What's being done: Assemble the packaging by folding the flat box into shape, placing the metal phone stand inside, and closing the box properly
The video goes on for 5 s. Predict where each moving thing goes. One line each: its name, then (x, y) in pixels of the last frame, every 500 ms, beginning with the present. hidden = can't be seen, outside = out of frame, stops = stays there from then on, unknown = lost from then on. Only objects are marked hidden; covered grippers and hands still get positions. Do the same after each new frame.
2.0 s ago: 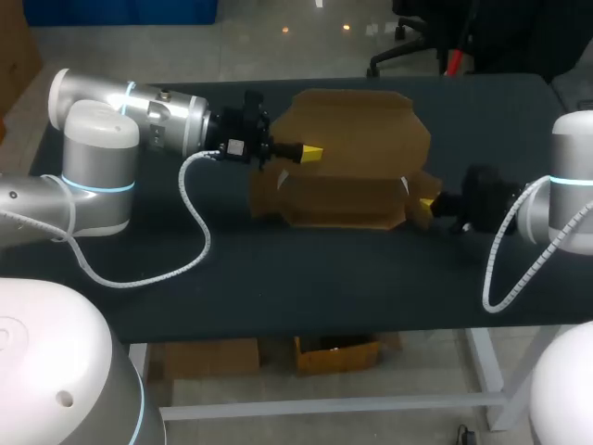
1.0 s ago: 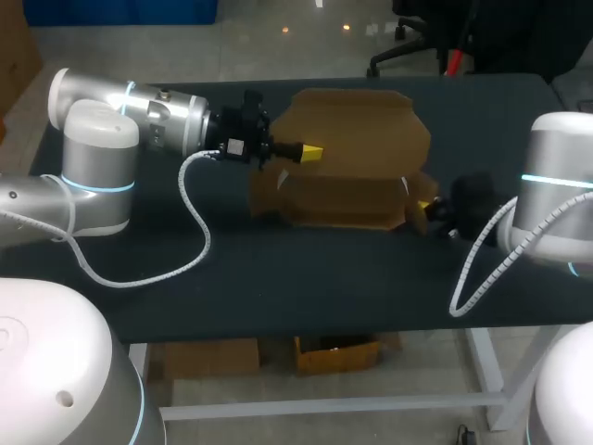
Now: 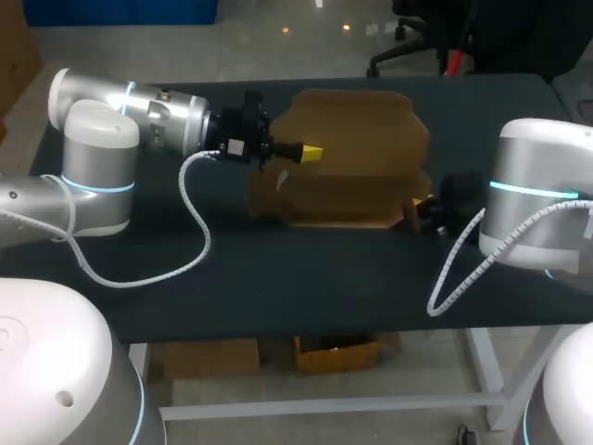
robot's right gripper: (423, 202) (420, 201) (415, 203) (413, 209) (412, 214) (409, 216) (403, 215) (395, 213) (398, 222) (395, 229) (403, 236)

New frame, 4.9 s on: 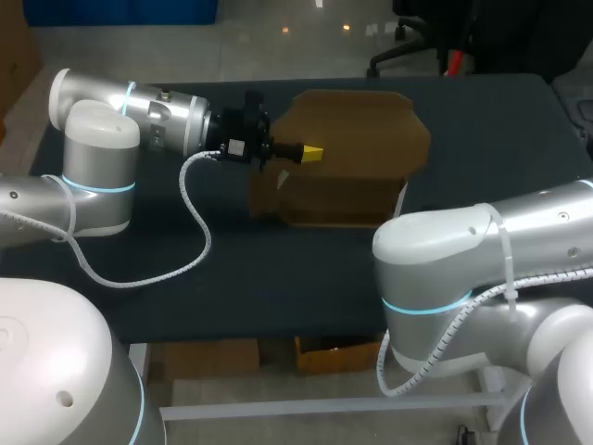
robot's right gripper: (399, 235) (414, 237) (427, 229) (434, 224) (429, 218) (421, 211) (411, 204) (405, 203) (400, 201) stops

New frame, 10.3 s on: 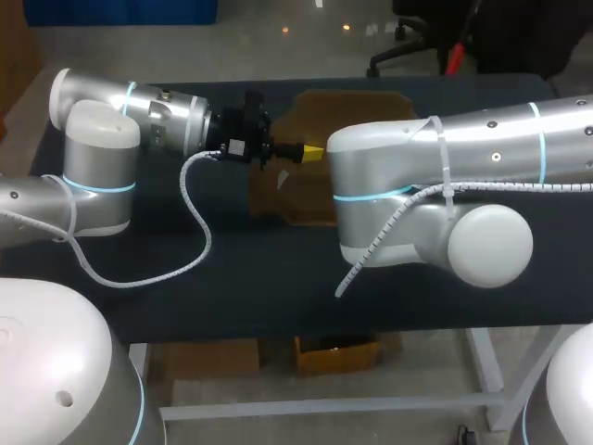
cardboard box: (341, 163) (341, 163) (340, 159) (343, 165) (352, 162) (358, 157) (365, 153) (371, 146) (372, 131) (364, 123) (355, 128)
robot's left gripper: (314, 150) (314, 150) (312, 149) (316, 153) (305, 148) (283, 150) (256, 150) (234, 149) (227, 145) stops
robot's right gripper: (398, 196) (397, 194) (394, 194) (393, 191) (398, 185) (403, 182) (405, 177) (403, 173) (404, 168) (402, 168) (408, 171)

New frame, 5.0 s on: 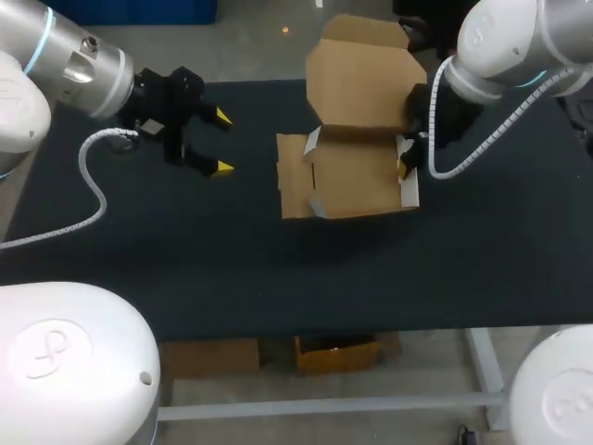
cardboard box: (355, 128) (351, 134) (348, 135) (347, 141) (343, 154) (339, 165) (335, 178) (333, 181) (331, 192) (332, 200) (335, 204)
robot's left gripper: (224, 143) (216, 150) (214, 145) (214, 146) (210, 149) stops
robot's right gripper: (408, 171) (413, 181) (411, 181) (412, 187) (410, 198) (408, 204) (406, 213) (408, 215) (401, 219) (405, 225) (407, 235)

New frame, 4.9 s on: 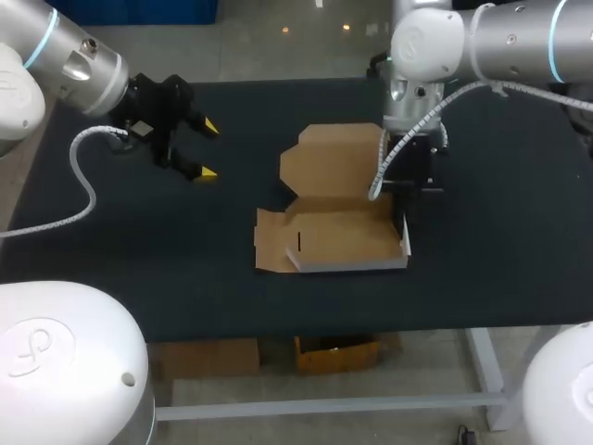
robot's right gripper: (407, 233) (408, 236) (404, 233) (404, 234) (402, 234) (399, 234) (395, 237) (396, 239) (395, 240) (394, 239) (398, 232)

